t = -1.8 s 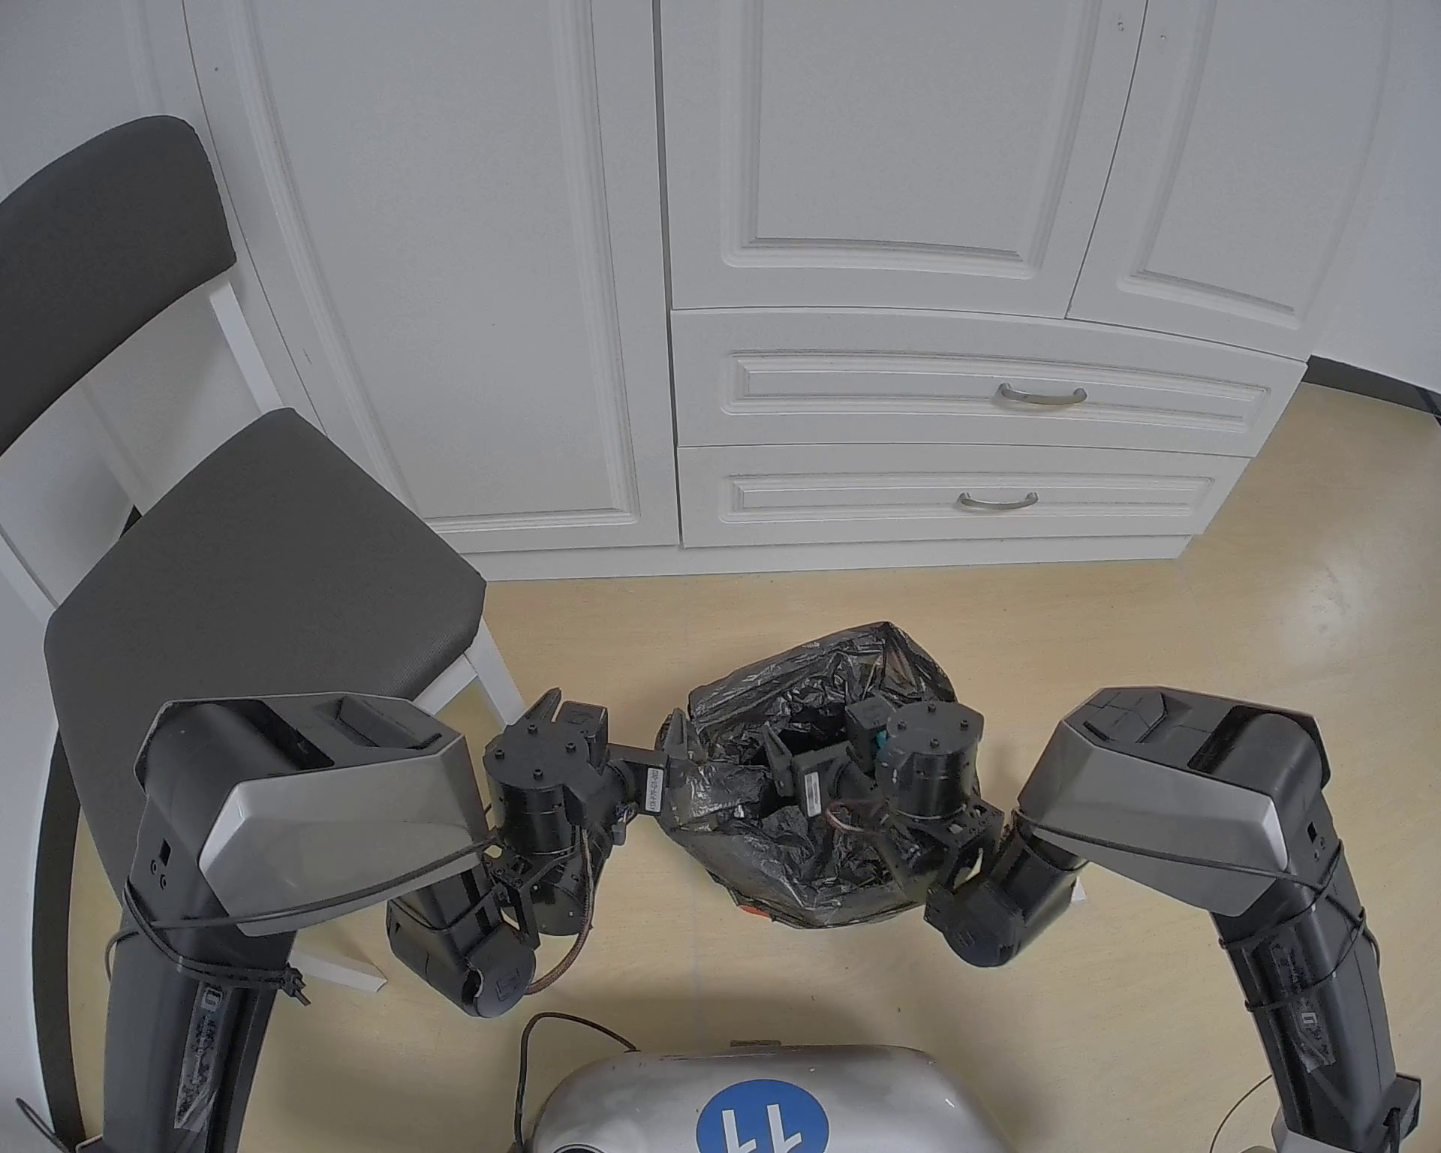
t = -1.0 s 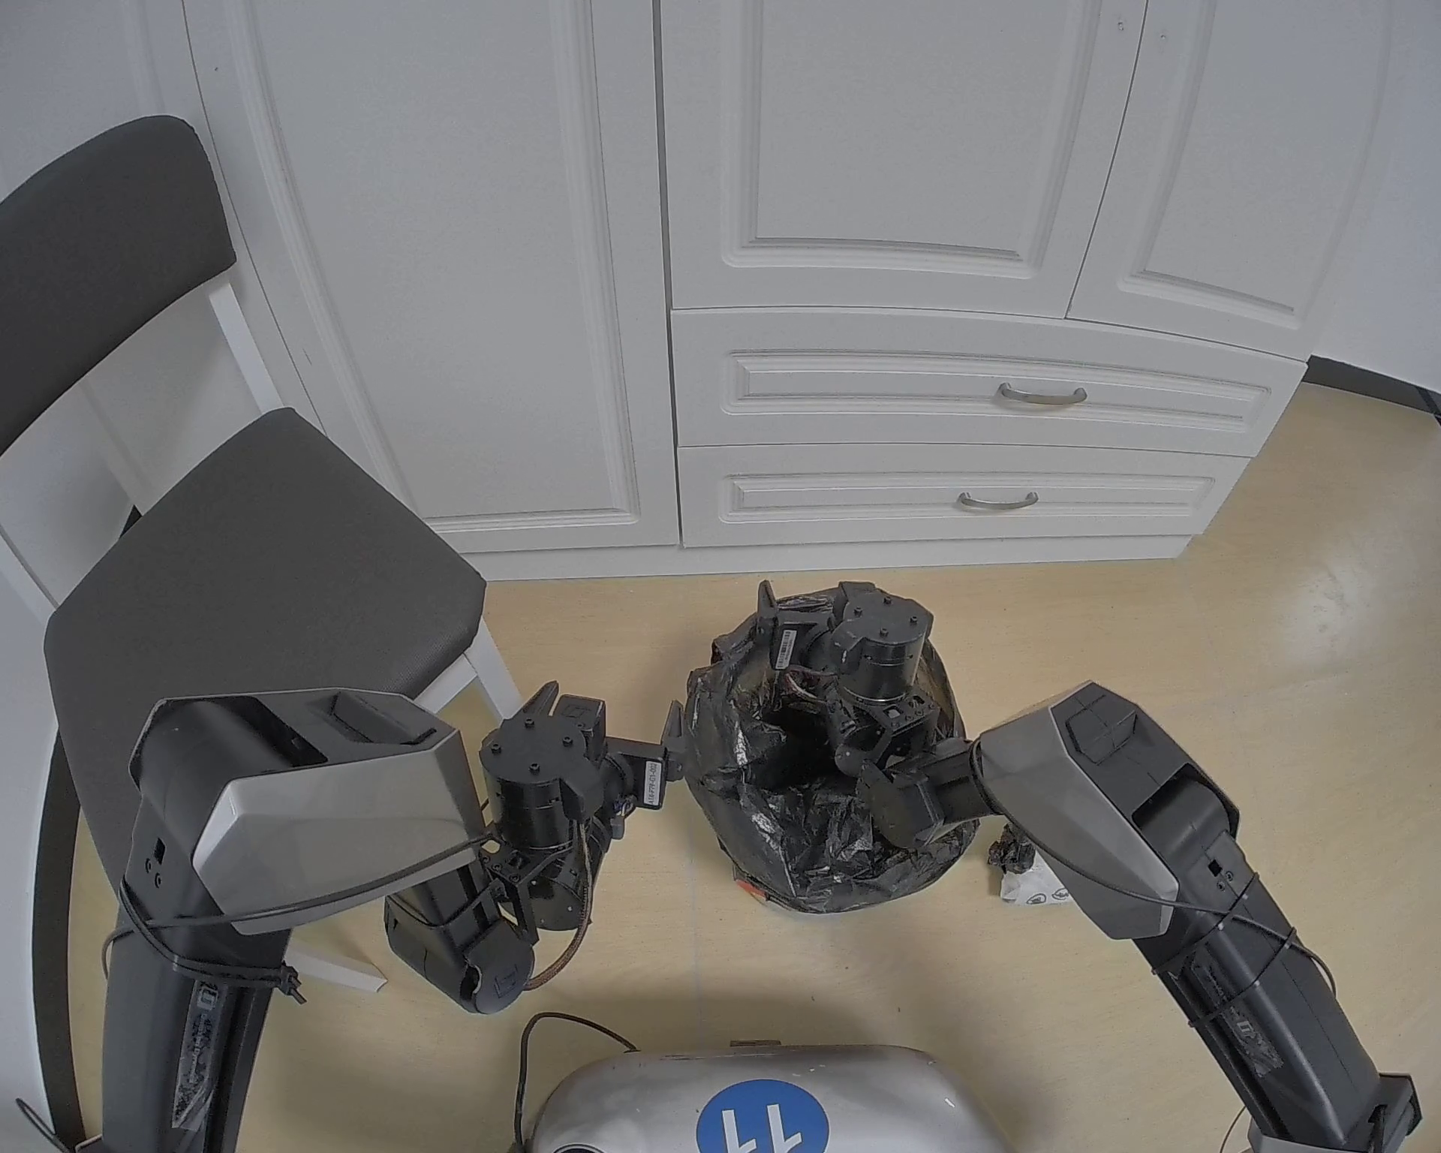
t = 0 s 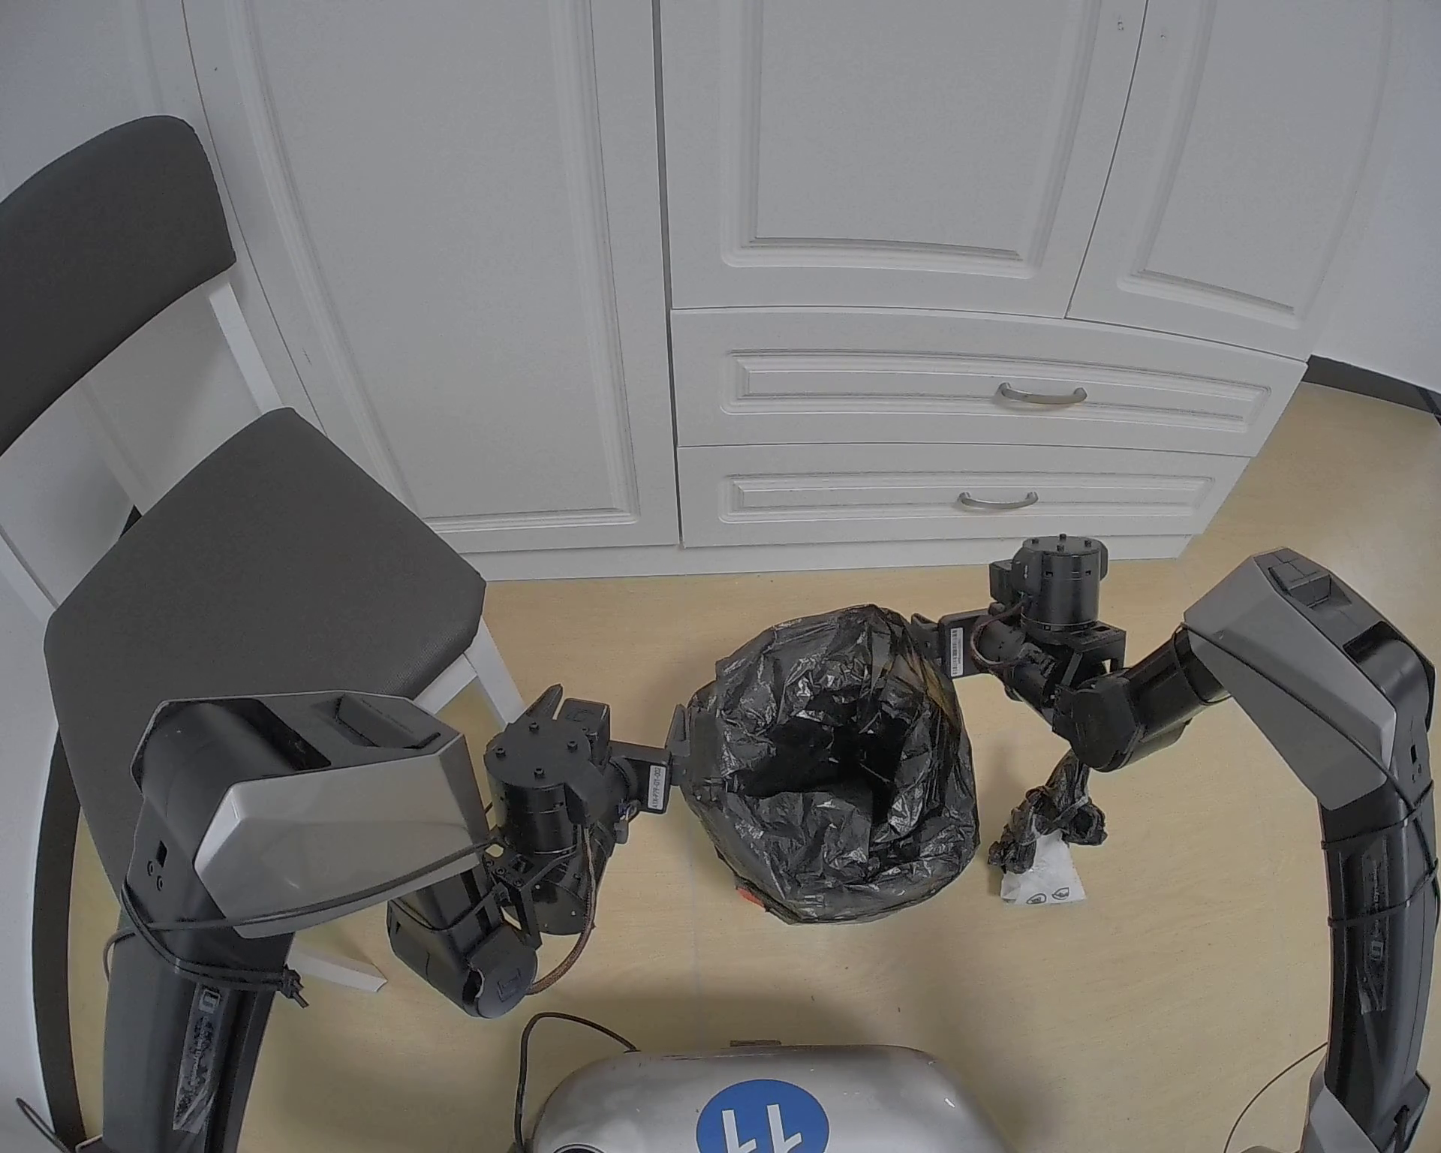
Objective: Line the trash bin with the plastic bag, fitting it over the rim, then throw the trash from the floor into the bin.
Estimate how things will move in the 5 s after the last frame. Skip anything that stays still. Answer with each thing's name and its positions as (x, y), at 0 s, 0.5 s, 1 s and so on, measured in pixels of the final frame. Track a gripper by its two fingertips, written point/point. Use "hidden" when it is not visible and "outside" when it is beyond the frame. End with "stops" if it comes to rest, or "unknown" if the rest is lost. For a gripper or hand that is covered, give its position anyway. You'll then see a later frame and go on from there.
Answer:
robot's left gripper: (561, 697)/(677, 717) (562, 700)/(678, 719) (561, 699)/(677, 719) (561, 698)/(677, 718) (561, 697)/(677, 717) (561, 699)/(677, 719) (591, 737)/(705, 757) (593, 754)/(703, 772) (564, 746)/(671, 760) (555, 758)/(658, 771) (560, 766)/(661, 779)
robot's right gripper: (915, 619)/(1006, 603) (946, 642)/(1032, 625) (916, 634)/(1007, 615) (923, 651)/(1009, 632) (930, 654)/(1014, 637) (928, 677)/(1010, 659) (937, 637)/(1021, 625) stops

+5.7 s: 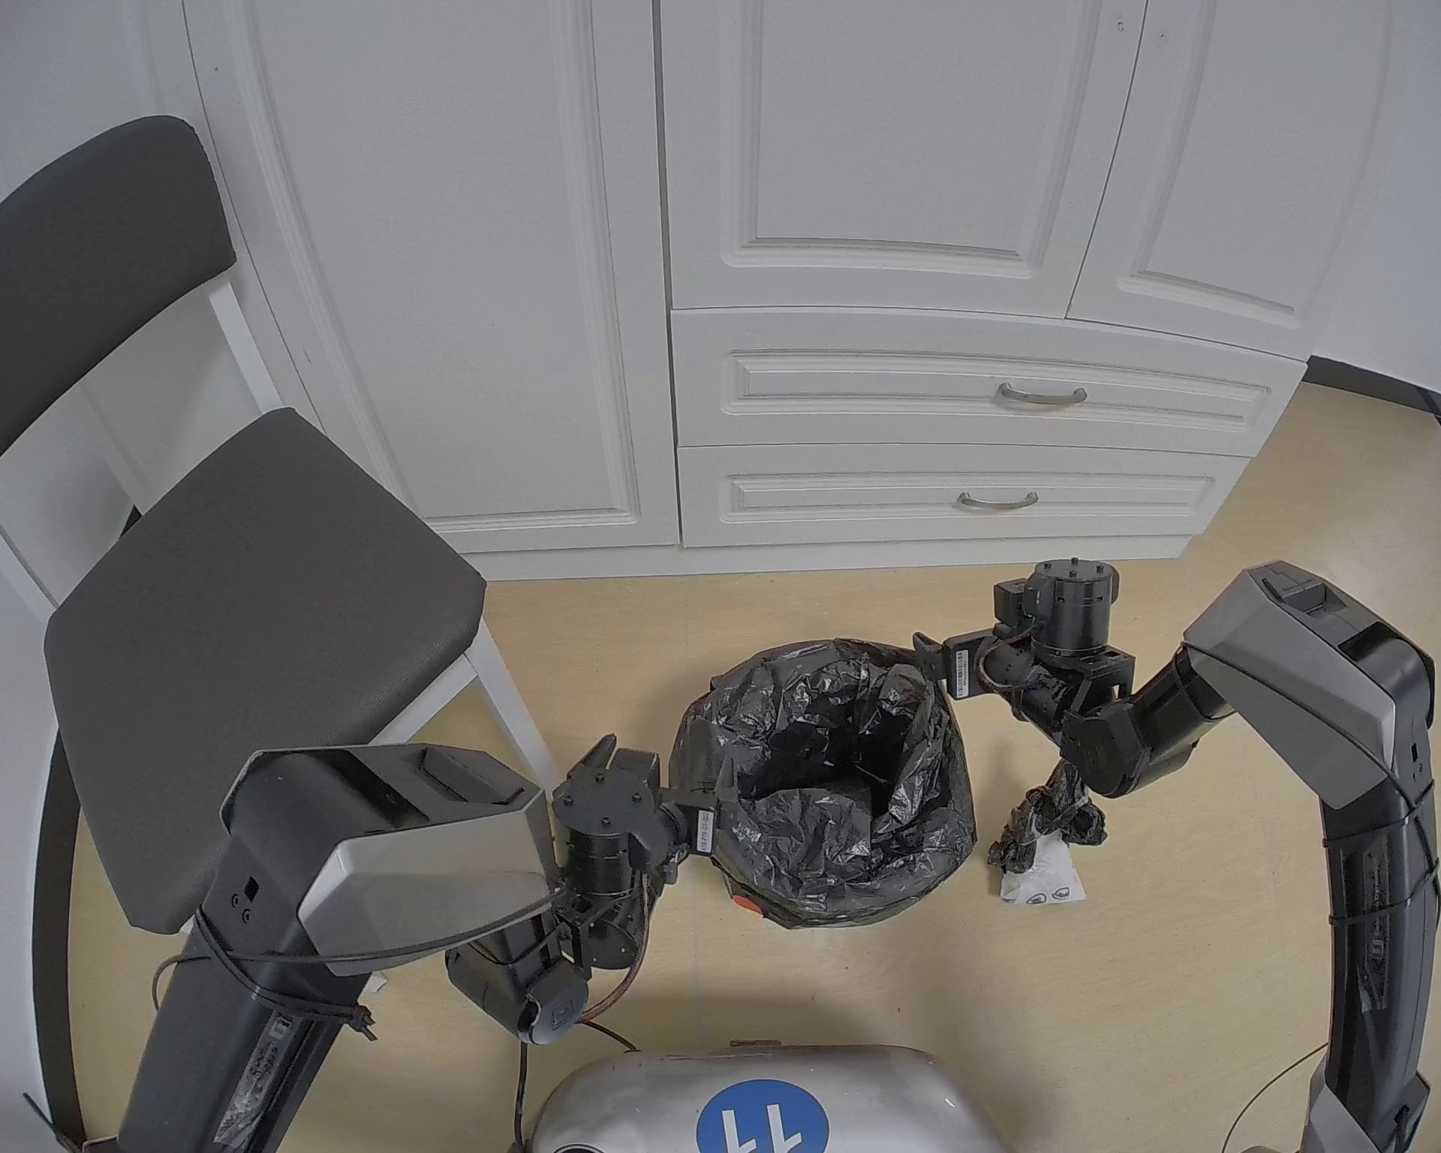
robot's left gripper: (613, 745)/(725, 762) (590, 760)/(697, 779) (564, 743)/(671, 758) (579, 718)/(686, 728) (580, 712)/(687, 719) (580, 718)/(688, 726) (581, 717)/(688, 725) (568, 717)/(679, 727) (528, 743)/(645, 762) (512, 738)/(630, 755) (506, 739)/(624, 755)
robot's right gripper: (920, 637)/(1009, 616) (919, 646)/(1008, 622) (921, 652)/(1010, 628) (899, 665)/(990, 635) (844, 739)/(934, 686) (951, 793)/(1022, 714) (919, 756)/(1002, 689) (911, 830)/(984, 753) (875, 832)/(952, 739) (826, 866)/(890, 779) (802, 824)/(855, 753)

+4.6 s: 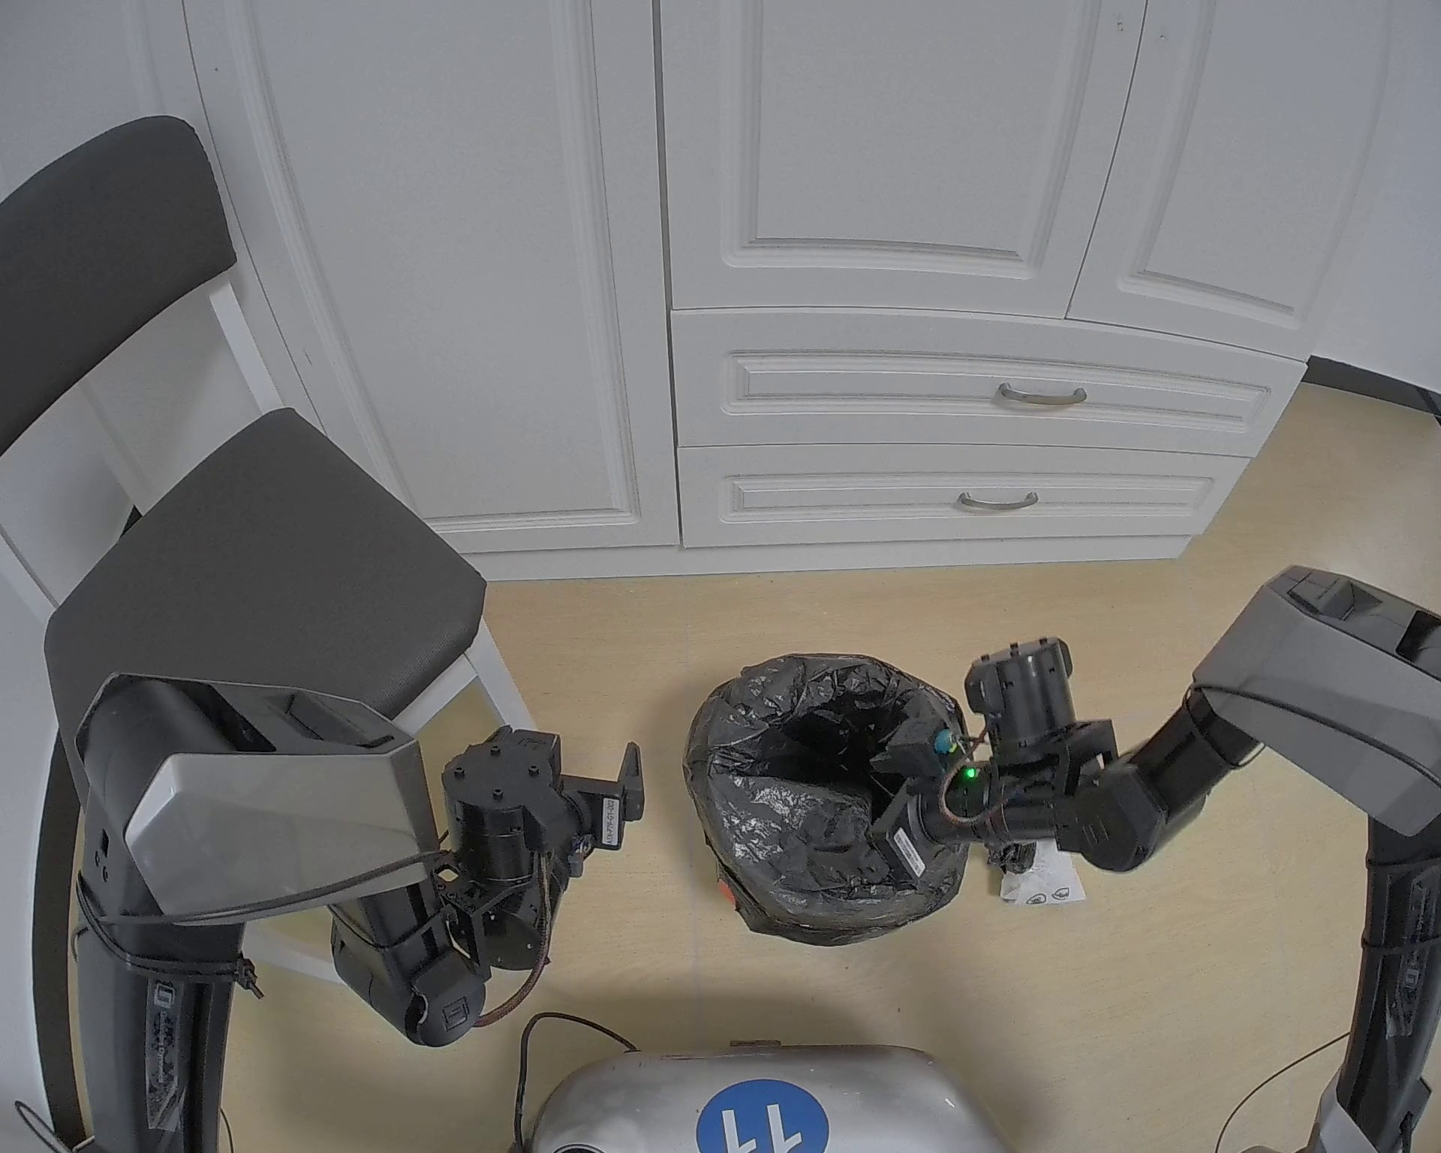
robot's left gripper: (511, 738)/(629, 755) (504, 740)/(622, 756) (503, 742)/(621, 757) (491, 730)/(610, 742) (487, 726)/(607, 737) (487, 726)/(606, 737) (485, 726)/(604, 737) (483, 726)/(602, 736) (474, 728)/(593, 738) stops
robot's right gripper: (814, 851)/(874, 767) (803, 829)/(856, 760) (823, 821)/(835, 806) (840, 857)/(842, 853) (832, 849)/(849, 814) (812, 867)/(859, 793) (839, 836)/(841, 832) (839, 878)/(841, 873) (847, 920)/(849, 915) (832, 958)/(854, 878) (841, 943)/(878, 833)

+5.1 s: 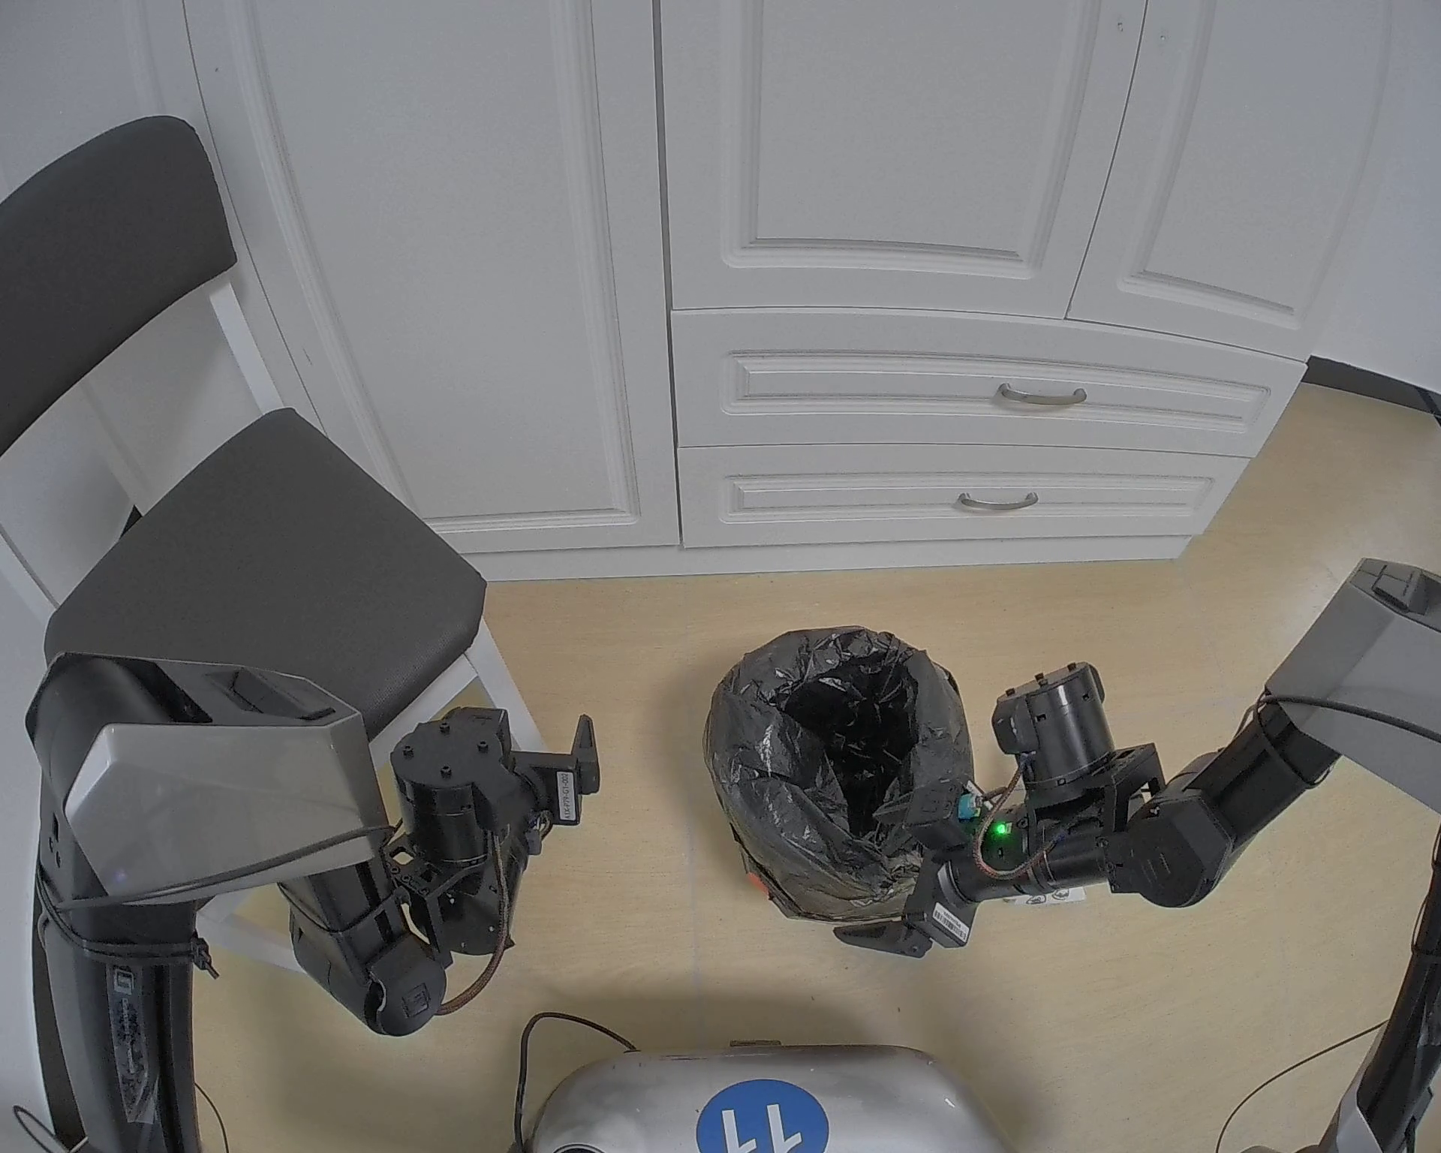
robot's right gripper: (841, 932)/(879, 821) (865, 793)/(934, 708) (927, 761)/(993, 686) (959, 757)/(1019, 676) (895, 712)/(913, 694) (867, 804)/(870, 800) (832, 855)/(834, 850) (868, 786)/(871, 782) (870, 763)/(874, 759) (850, 762)/(853, 760) (841, 855)/(844, 851)

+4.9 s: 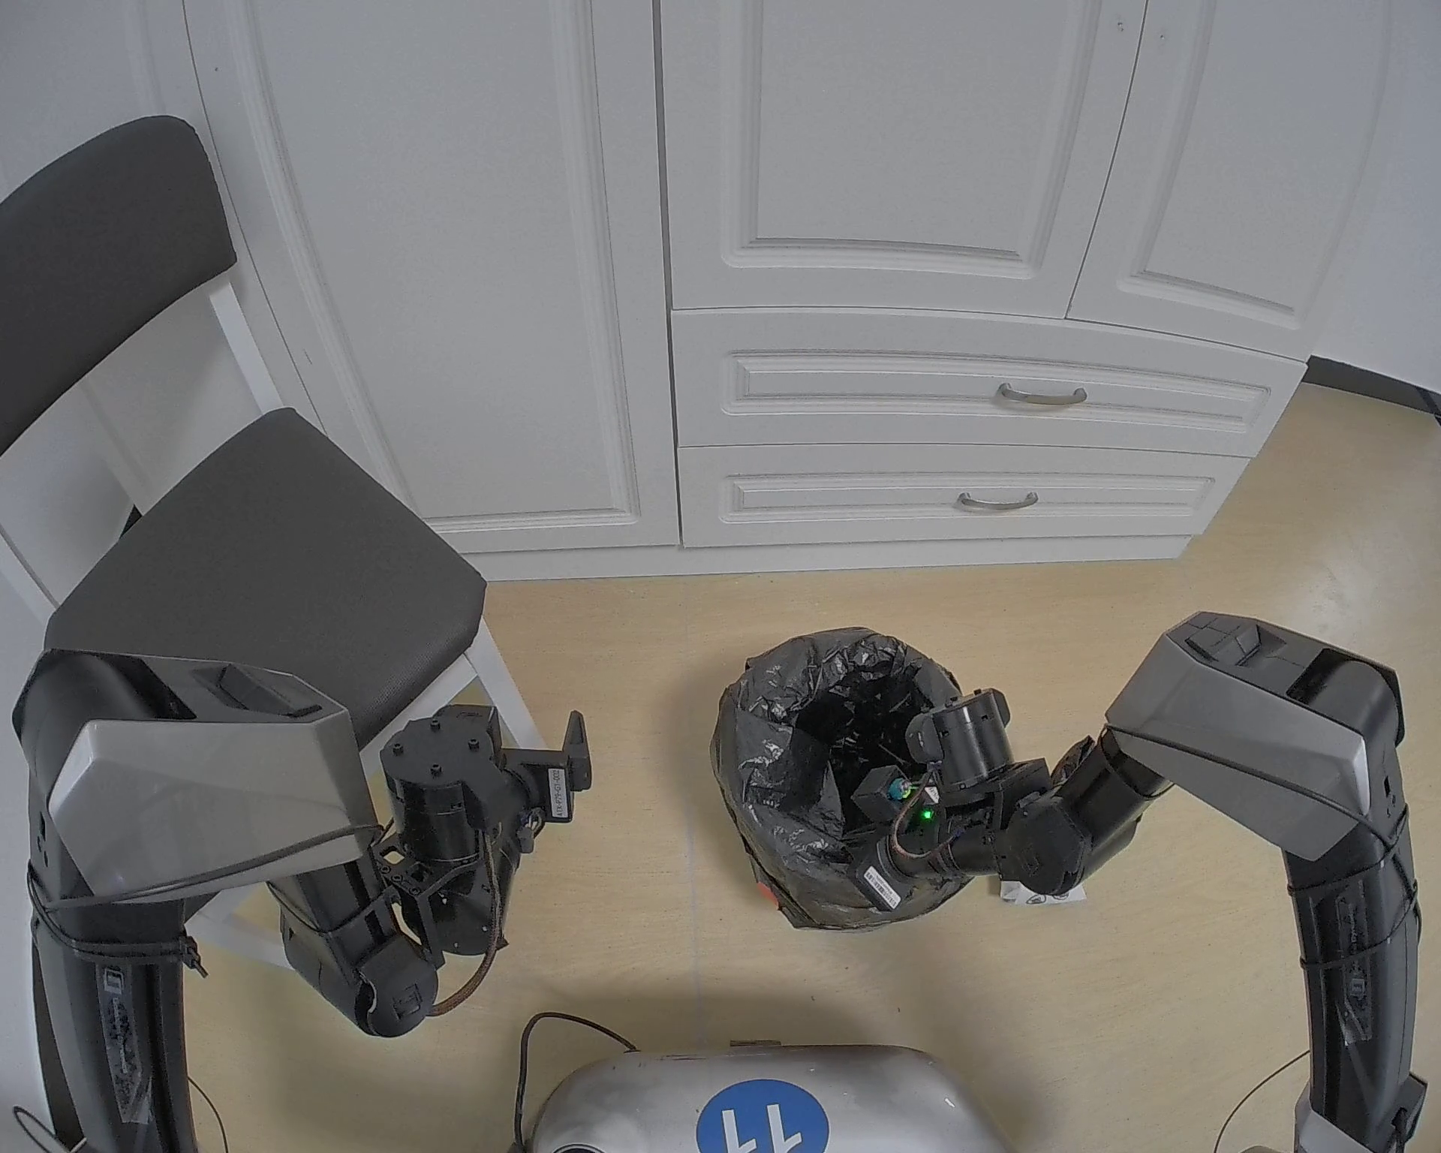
robot's right gripper: (842, 848)/(845, 844) (829, 844)/(833, 840) (782, 768)/(786, 765) (743, 735)/(747, 733) (810, 733)/(814, 730) (849, 748)/(853, 745) (812, 780)/(816, 779) (763, 769)/(767, 768) (736, 727)/(740, 727) (787, 748)/(791, 746) (892, 764)/(896, 761)

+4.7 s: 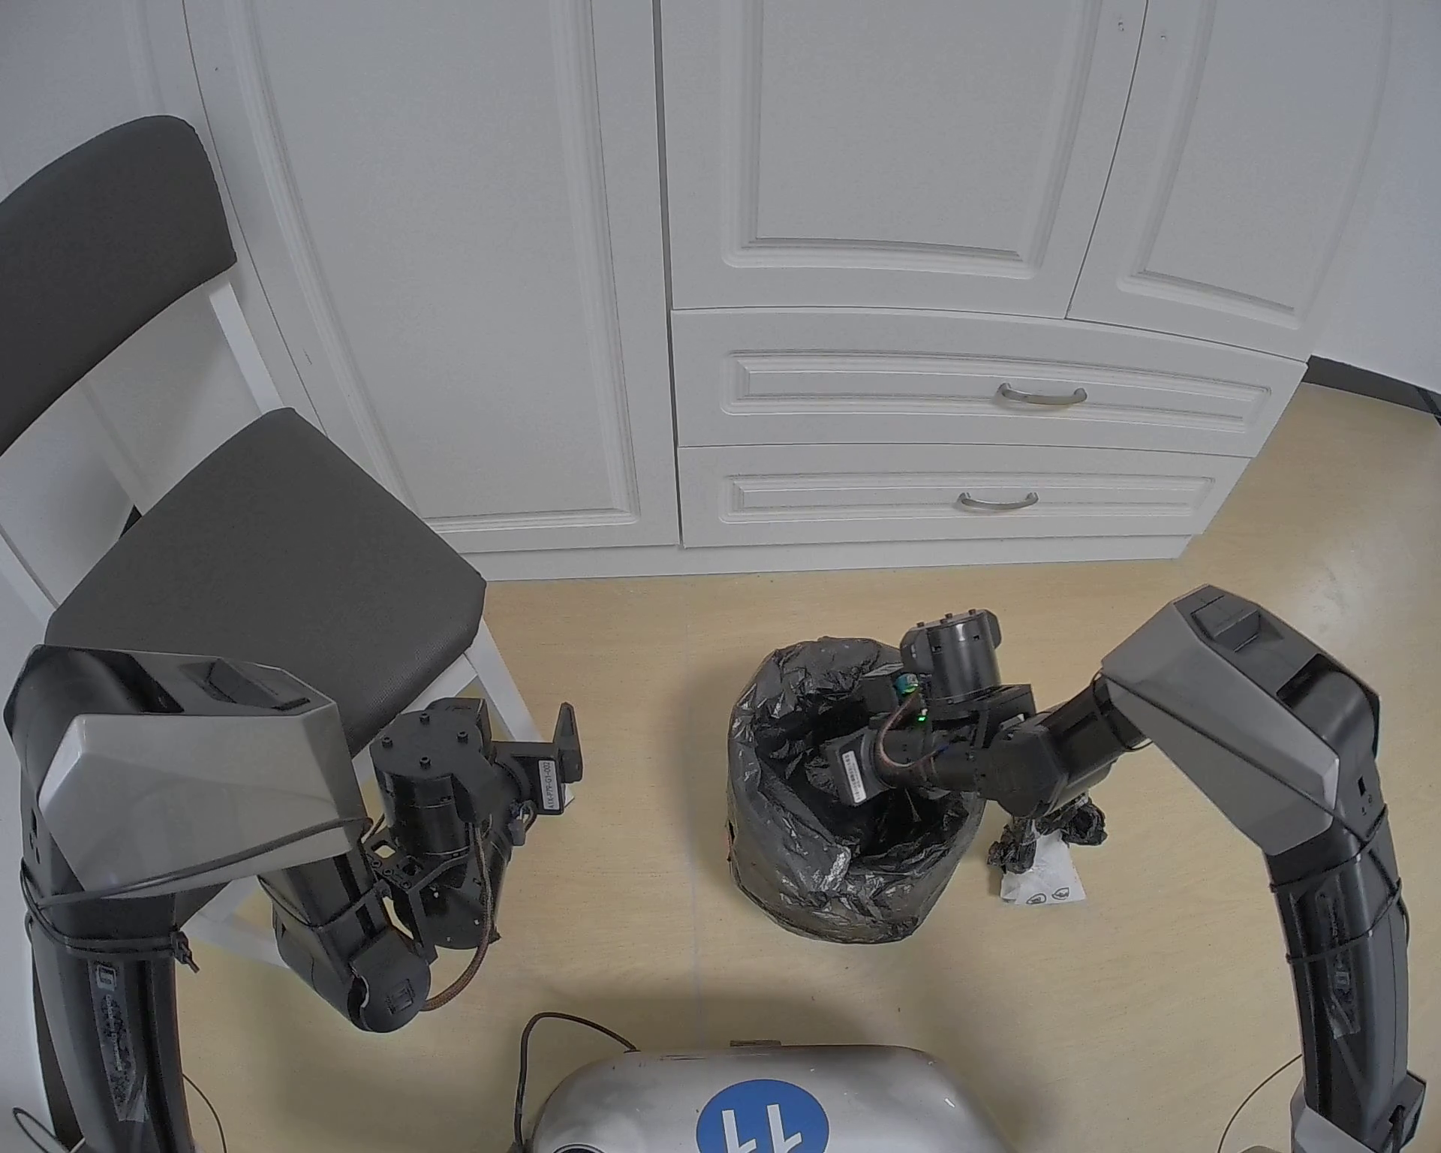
robot's left gripper: (444, 713)/(563, 717) (444, 713)/(564, 716) (443, 712)/(563, 716) (440, 710)/(561, 712) (439, 709)/(559, 711) (439, 709)/(560, 710) (439, 709)/(560, 710) (444, 710)/(566, 713) (516, 702)/(640, 713) (578, 698)/(684, 703) (603, 720)/(696, 715)
robot's right gripper: (825, 749)/(829, 747) (939, 771)/(942, 768) (966, 756)/(968, 752) (1013, 707)/(1015, 703) (997, 749)/(999, 746) (969, 773)/(971, 770) (951, 775)/(954, 773) (970, 754)/(973, 752) (1037, 739)/(1040, 737) (1075, 680)/(1079, 680) (1019, 677)/(1023, 678)

